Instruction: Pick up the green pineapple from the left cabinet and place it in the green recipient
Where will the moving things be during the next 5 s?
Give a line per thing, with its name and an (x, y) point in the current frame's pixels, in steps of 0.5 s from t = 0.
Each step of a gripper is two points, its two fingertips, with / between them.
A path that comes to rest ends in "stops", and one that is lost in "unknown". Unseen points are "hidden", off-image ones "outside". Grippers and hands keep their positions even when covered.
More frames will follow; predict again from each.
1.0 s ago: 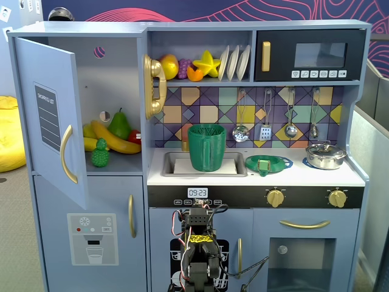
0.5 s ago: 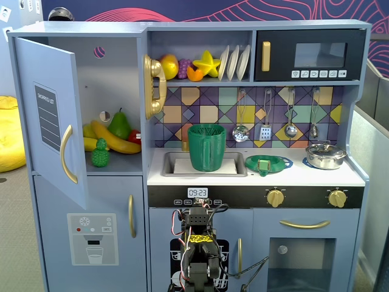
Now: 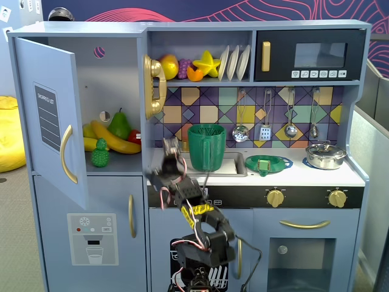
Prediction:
green toy pineapple: (100, 153) (100, 153) (100, 153) (100, 153) (100, 153) (100, 153) (112, 148) (127, 141) (142, 134) hidden hidden
gripper: (159, 170)/(153, 170) (142, 151)/(124, 155) (128, 157)/(110, 164) (122, 153)/(102, 158) (116, 158)/(97, 162) (113, 159)/(94, 163) (108, 156)/(92, 160) (111, 152)/(106, 155) (145, 132)/(140, 136) (204, 120)/(197, 122) (216, 122)/(211, 122)

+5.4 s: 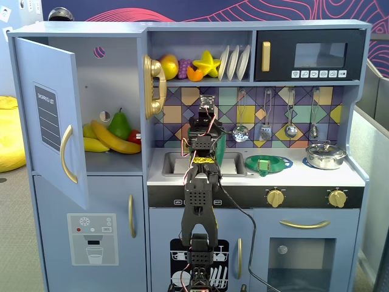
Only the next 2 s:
gripper: (217, 120)/(204, 120) (215, 122)/(200, 122) (215, 173)/(200, 173) (216, 202)/(203, 201) (214, 255)/(204, 255)

